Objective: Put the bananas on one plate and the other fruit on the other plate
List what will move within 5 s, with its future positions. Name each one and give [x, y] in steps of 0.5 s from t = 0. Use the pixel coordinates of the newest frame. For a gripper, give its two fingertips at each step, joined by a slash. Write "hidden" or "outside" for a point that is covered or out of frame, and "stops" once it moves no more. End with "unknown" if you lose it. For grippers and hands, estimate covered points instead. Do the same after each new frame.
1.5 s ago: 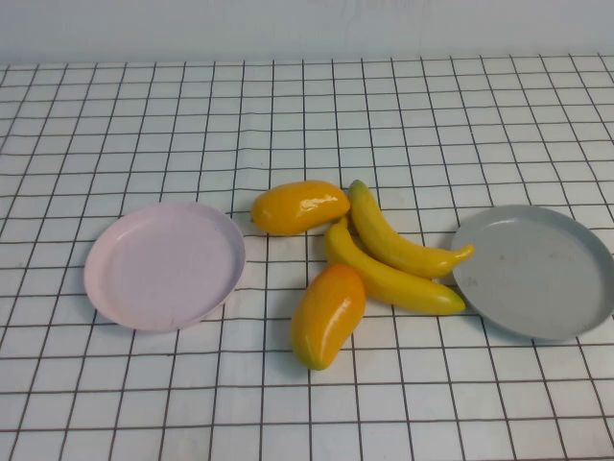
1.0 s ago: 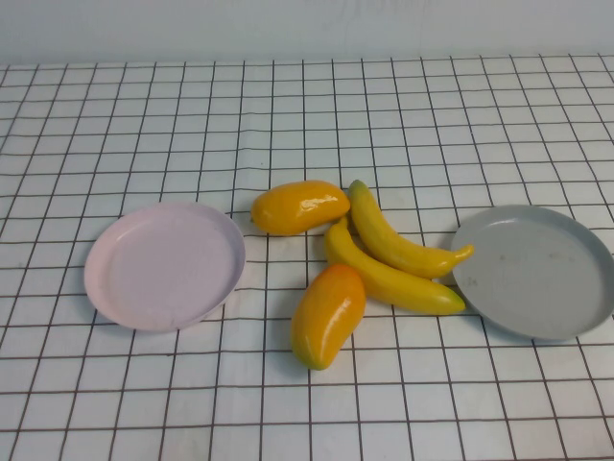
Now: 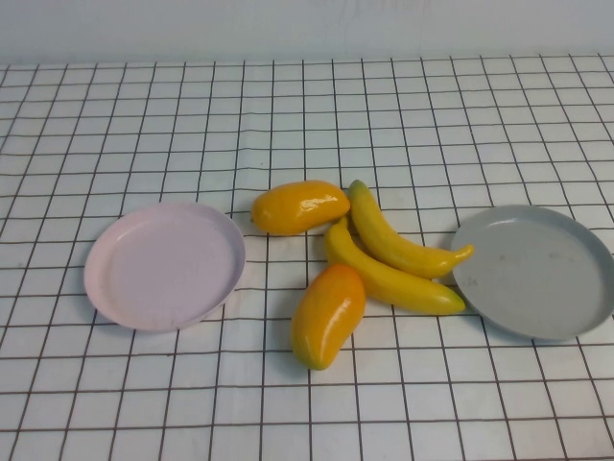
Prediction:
orange mango with green tip: [328, 316] [328, 316] [328, 316] [328, 316] [326, 315] [300, 291] [200, 222] [127, 238] [136, 247] [145, 255] [155, 259]
robot's left gripper: outside [23, 410]/[23, 410] [54, 378]/[54, 378] [221, 283]/[267, 341] [305, 269]/[352, 310] [307, 279]/[345, 314] [155, 191]/[204, 219] [106, 231]/[155, 248] [121, 224]/[171, 250] [256, 155]/[275, 208] [296, 191]/[312, 239]

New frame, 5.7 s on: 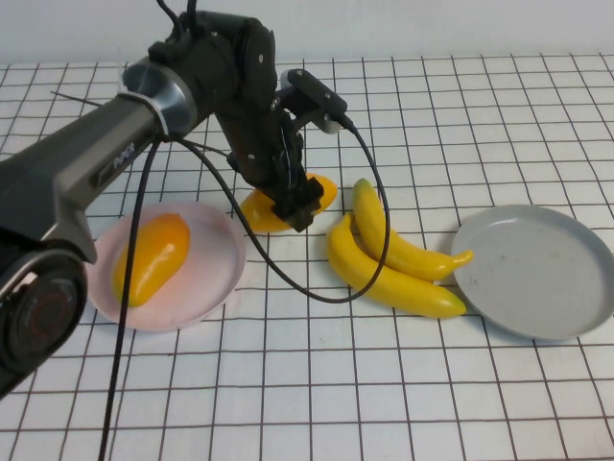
orange mango with green tip: [152, 258] [142, 258] [117, 252] stops
glossy orange mango: [287, 203] [216, 233] [186, 283] stops
robot's left gripper: [273, 193]/[301, 222] [175, 230]/[215, 257] [156, 270]/[209, 288] [167, 173]/[220, 195] [139, 285]/[139, 285] [61, 338]/[61, 339] outside outside outside stops

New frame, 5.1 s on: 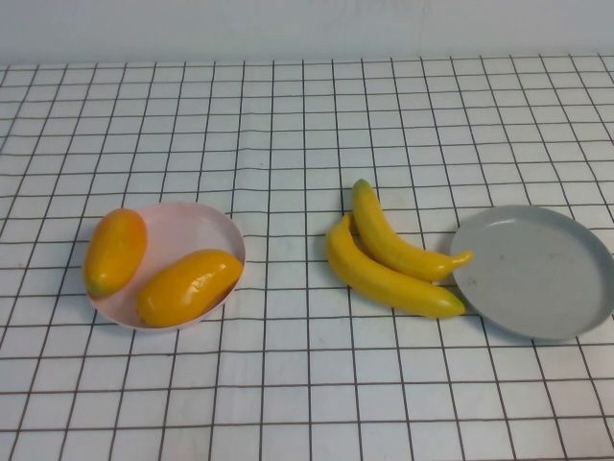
long yellow banana: [387, 279] [387, 279] [387, 279] [387, 284] [387, 286] [387, 279] [387, 280] [397, 260] [561, 239] [588, 241] [572, 249]
robot's right gripper: outside outside outside outside [564, 228]/[565, 228] [406, 278]/[425, 227] [377, 300]/[392, 265] [382, 292]/[397, 271] [552, 241]/[578, 228] [553, 266]/[579, 259] [493, 232]/[524, 218]

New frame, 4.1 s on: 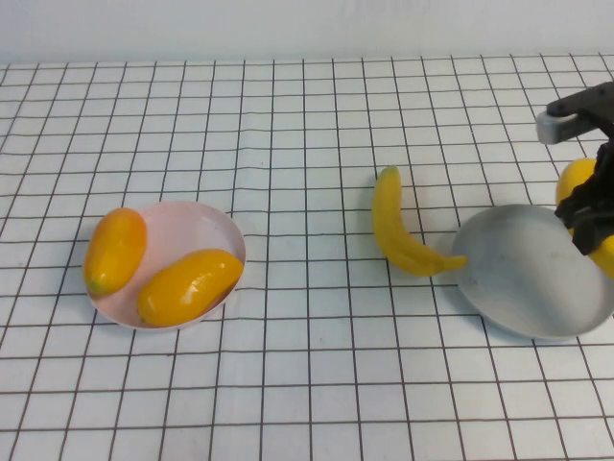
long yellow banana: [602, 235] [585, 243] [569, 251] [562, 254] stops
curved yellow banana: [403, 237] [403, 237] [403, 237] [405, 234] [412, 194] [480, 231] [515, 282] stops
robot's right gripper: [581, 247]/[608, 236] [548, 266]/[580, 257] [456, 230]/[484, 212] [369, 247]/[395, 219] [398, 239]/[418, 222] [479, 255]/[506, 244] [485, 288]/[527, 273] [547, 224]/[552, 223] outside outside outside

